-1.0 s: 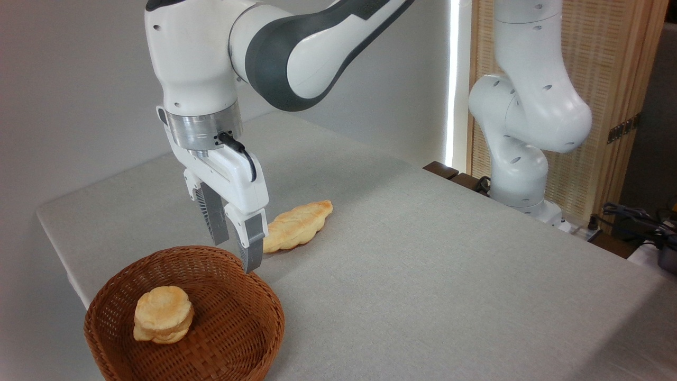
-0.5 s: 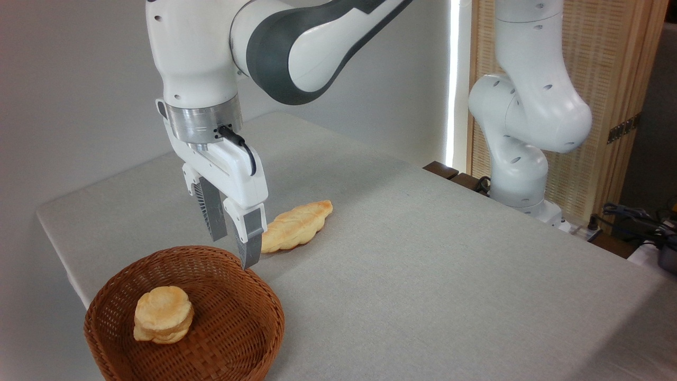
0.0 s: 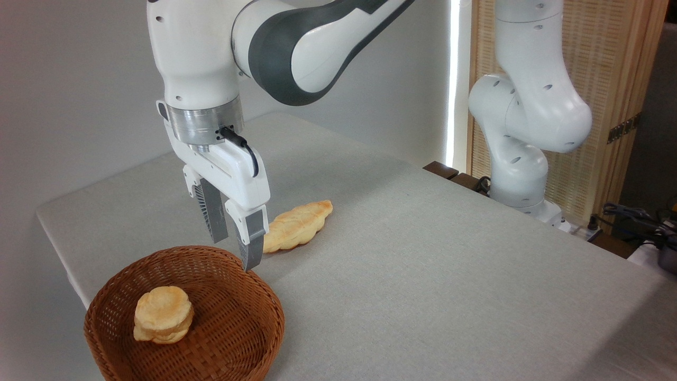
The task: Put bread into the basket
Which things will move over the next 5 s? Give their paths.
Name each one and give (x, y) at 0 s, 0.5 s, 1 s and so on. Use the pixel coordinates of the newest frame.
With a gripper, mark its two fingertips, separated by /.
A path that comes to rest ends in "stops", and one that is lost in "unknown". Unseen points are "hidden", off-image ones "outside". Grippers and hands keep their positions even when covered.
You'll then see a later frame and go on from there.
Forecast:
long braided bread: (293, 228) (293, 228) (293, 228) (293, 228) (293, 228) (293, 228) (292, 228) (277, 225) (238, 228) (194, 249) (185, 281)
robot gripper: (220, 241)/(252, 269) (220, 241)/(252, 269) (224, 239)/(256, 266) (239, 233)/(268, 258) (258, 226)/(287, 248) (278, 218)/(305, 237) (280, 221)/(299, 236) (265, 217)/(285, 232) (227, 218)/(248, 235) (183, 234)/(207, 258) (179, 242)/(206, 269)

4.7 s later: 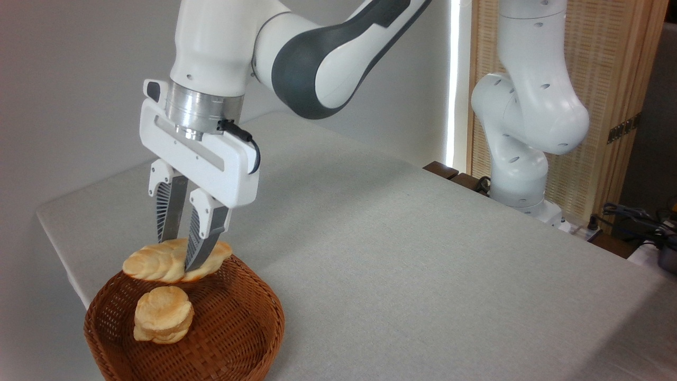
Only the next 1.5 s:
long braided bread: (177, 260) (191, 295) (205, 330) (214, 350)
robot gripper: (166, 242)/(191, 270) (187, 242)/(216, 268) (208, 241)/(241, 266) (221, 240)/(256, 265)

